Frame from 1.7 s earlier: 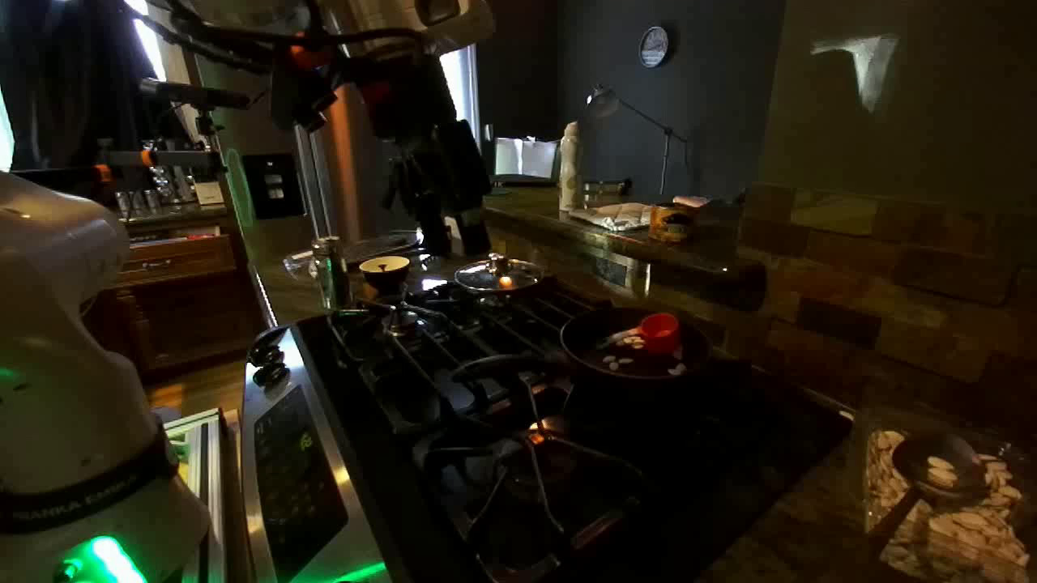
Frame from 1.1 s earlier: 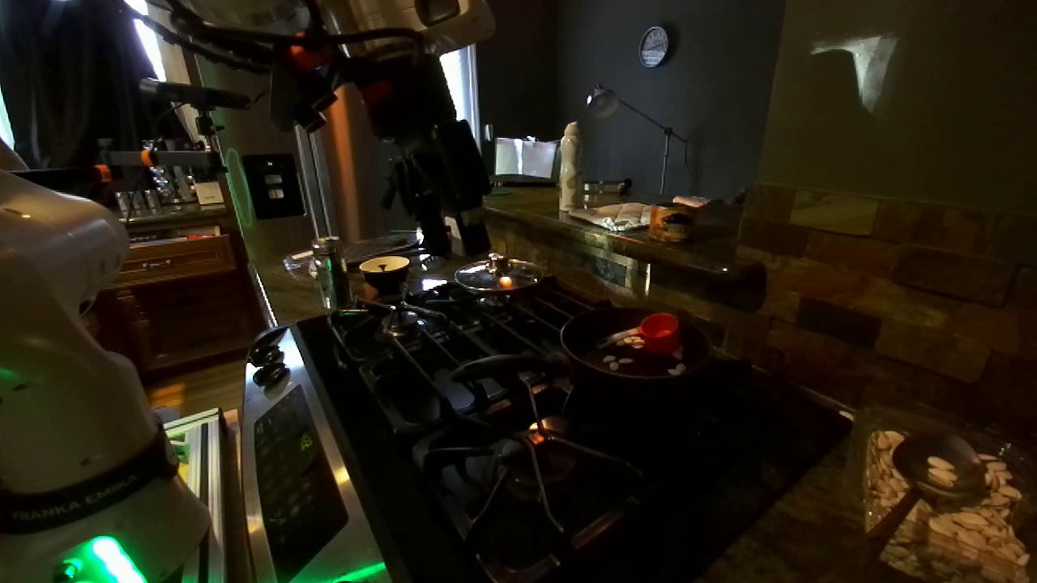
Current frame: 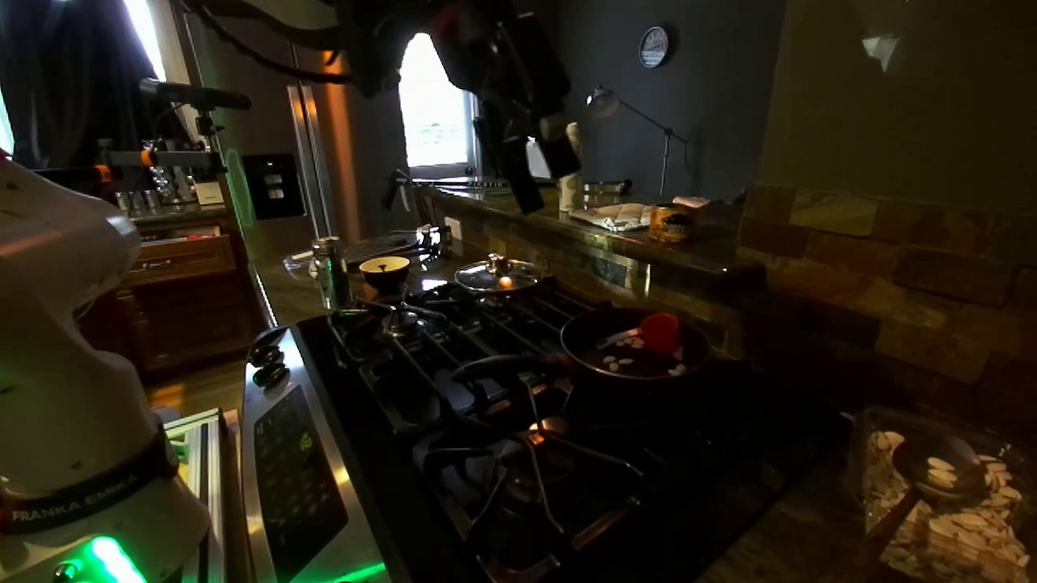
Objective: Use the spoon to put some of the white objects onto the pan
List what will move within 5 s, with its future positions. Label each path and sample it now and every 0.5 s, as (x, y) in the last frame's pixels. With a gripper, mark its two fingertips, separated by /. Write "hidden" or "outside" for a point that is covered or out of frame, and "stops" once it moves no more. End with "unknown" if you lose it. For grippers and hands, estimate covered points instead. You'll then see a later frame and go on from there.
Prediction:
black-handled serving spoon: (917, 491) (917, 491) (917, 491) (917, 491) (917, 491) (917, 491) (917, 491) (924, 496) (951, 504) (964, 500) (933, 473)
gripper: (567, 175)/(534, 211) (723, 229)/(651, 277) (750, 262)/(670, 304) (813, 369)/(713, 395) (839, 407)/(737, 428) (933, 428)/(816, 462) (961, 511)/(842, 529) (1011, 545)/(895, 560) (1019, 552)/(974, 560) (1010, 543)/(1005, 544) (1021, 497)/(1017, 500)

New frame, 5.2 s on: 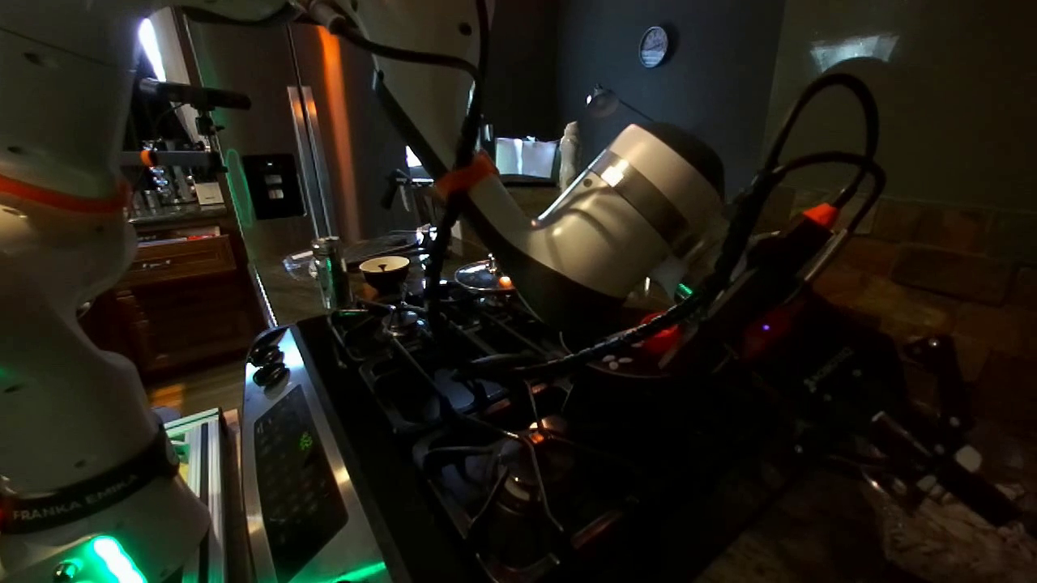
black-handled serving spoon: (915, 457) (908, 408) (945, 348) (971, 342) (962, 347) (947, 363) (977, 394) (976, 429) (975, 453) (977, 465) (978, 465)
clear plastic container of seeds: (954, 500) (954, 500) (954, 500) (954, 500) (954, 500) (954, 500) (954, 495) (949, 482) stops
gripper: (1012, 512)/(1008, 515) (998, 485)/(994, 488) (1028, 440)/(1024, 443) outside outside/(1035, 374) (1016, 384)/(1014, 386) outside outside outside outside outside

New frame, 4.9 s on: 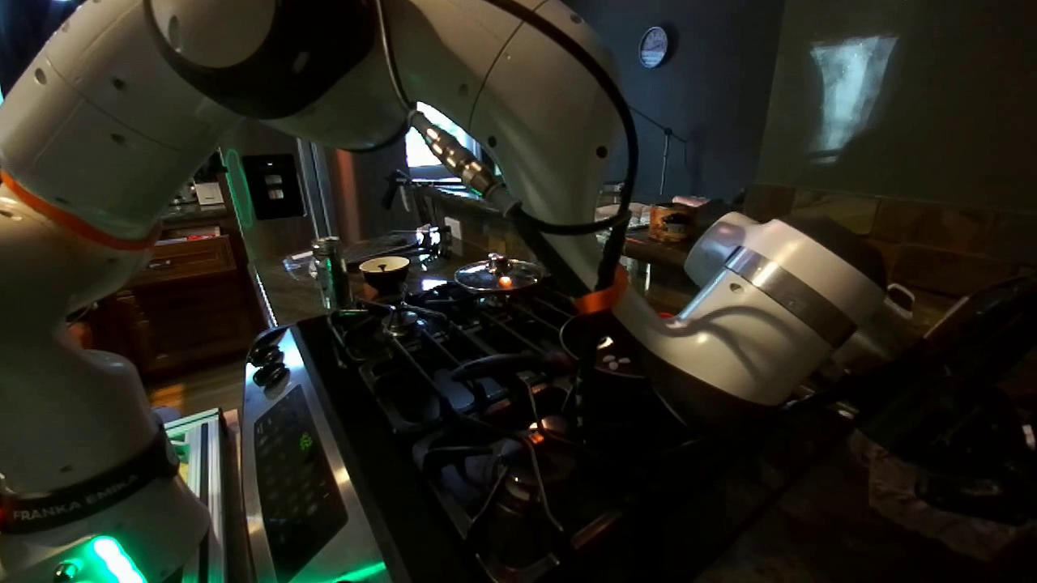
black-handled serving spoon: (977, 465) (982, 468) (986, 468) (987, 464) (983, 457) (978, 455) (972, 447) (958, 442) (941, 439) (900, 388) (848, 326)
scoop of white seeds: hidden hidden hidden hidden hidden (935, 410) (932, 403) (913, 395) (882, 387) (840, 342) (799, 292)
gripper: outside outside outside outside outside outside (1030, 486)/(1027, 489) (1013, 461)/(1011, 464) (975, 458)/(974, 462) (916, 369)/(915, 372) (874, 332)/(873, 335)

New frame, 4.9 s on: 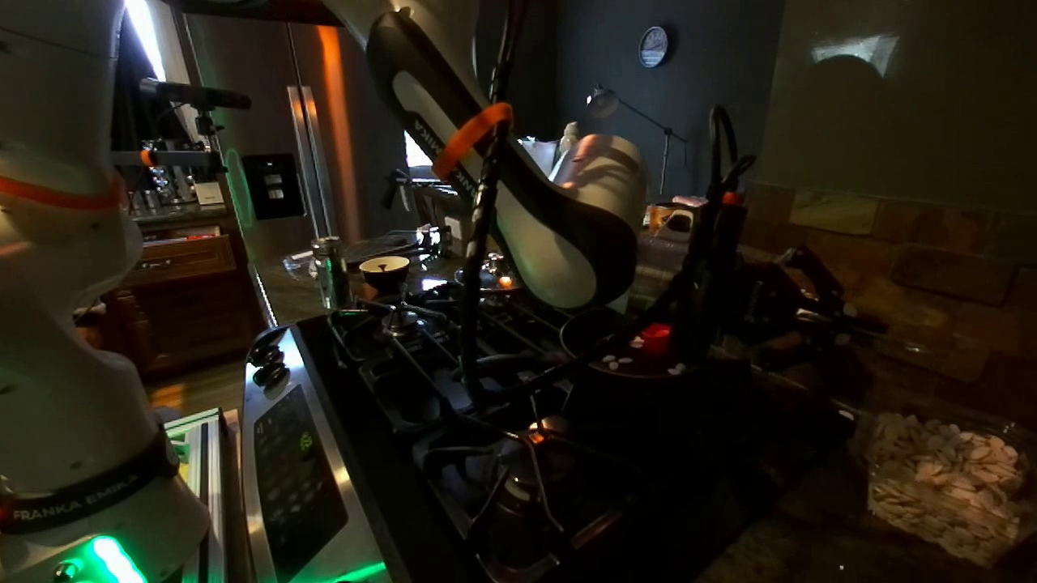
black-handled serving spoon: (859, 327) (818, 323) (805, 323) (799, 324) (790, 318) (775, 307) (748, 306) (715, 303) (700, 296) (699, 297) (680, 307)
scoop of white seeds: (805, 291) (782, 293) (772, 295) (766, 297) (762, 298) hidden hidden hidden hidden hidden hidden
gripper: (878, 328)/(877, 331) (857, 339)/(856, 342) (829, 332)/(828, 334) (828, 330)/(827, 333) (822, 324)/(821, 327) (802, 299)/(801, 302) (778, 310)/(778, 313) (748, 300)/(748, 303) (740, 298)/(739, 300) (739, 299)/(739, 302) (722, 320)/(722, 323)

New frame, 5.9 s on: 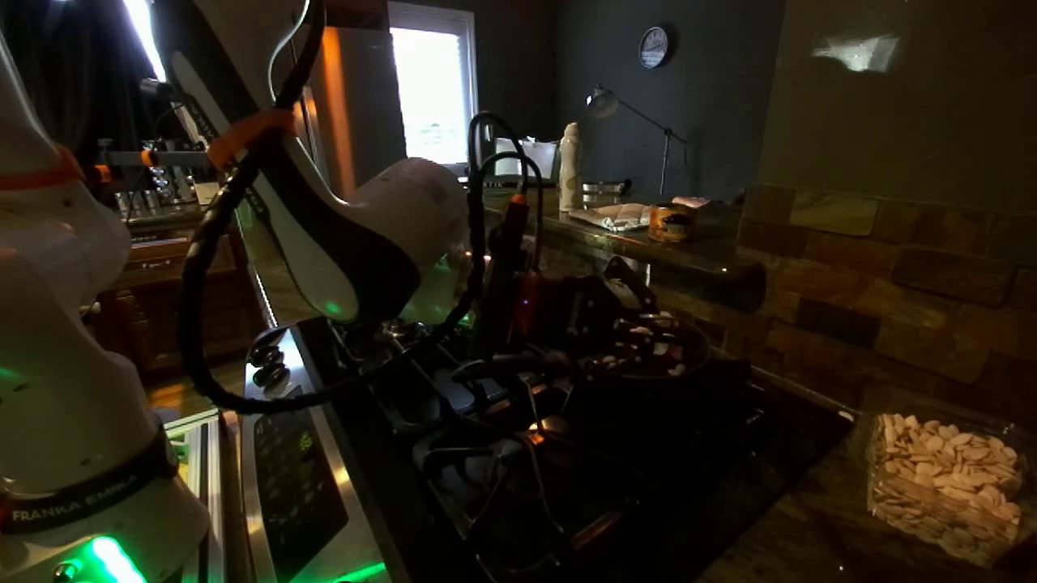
black-handled serving spoon: (648, 324) (637, 284) (625, 245) (620, 219) (633, 209) (639, 207) (619, 182) (600, 157) (599, 97) (607, 85) (619, 78)
gripper: (698, 335)/(697, 338) (679, 311)/(679, 314) (660, 242)/(660, 244) (659, 222)/(659, 224) (699, 203)/(699, 205) (692, 231)/(692, 235) (627, 176)/(627, 179) (626, 169)/(626, 172) (627, 93)/(628, 94) (632, 80)/(633, 81) (642, 73)/(643, 75)

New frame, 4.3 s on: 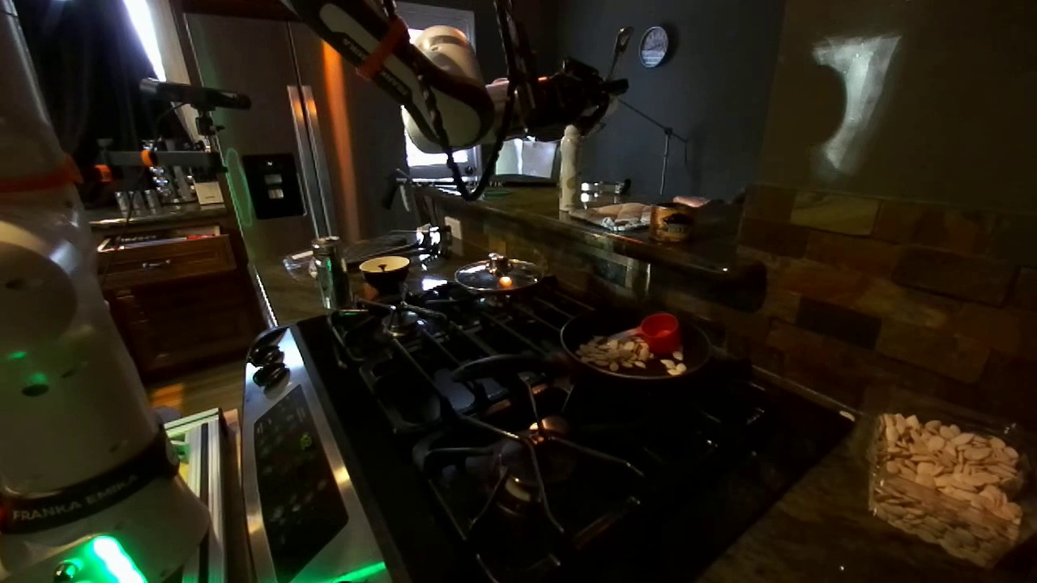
black-handled serving spoon: (603, 87) (615, 80) (616, 110) (612, 155) (612, 155) (612, 154) (611, 162) (610, 176) (612, 173) (606, 182) (606, 190)
gripper: (626, 83)/(626, 85) (636, 78)/(637, 80) (661, 110)/(661, 111) (643, 159)/(643, 160) (654, 148)/(654, 149) (645, 148)/(644, 150) (647, 163)/(647, 164) (638, 178)/(637, 179) (644, 169)/(643, 170) (628, 184)/(627, 185) (631, 187)/(630, 188)

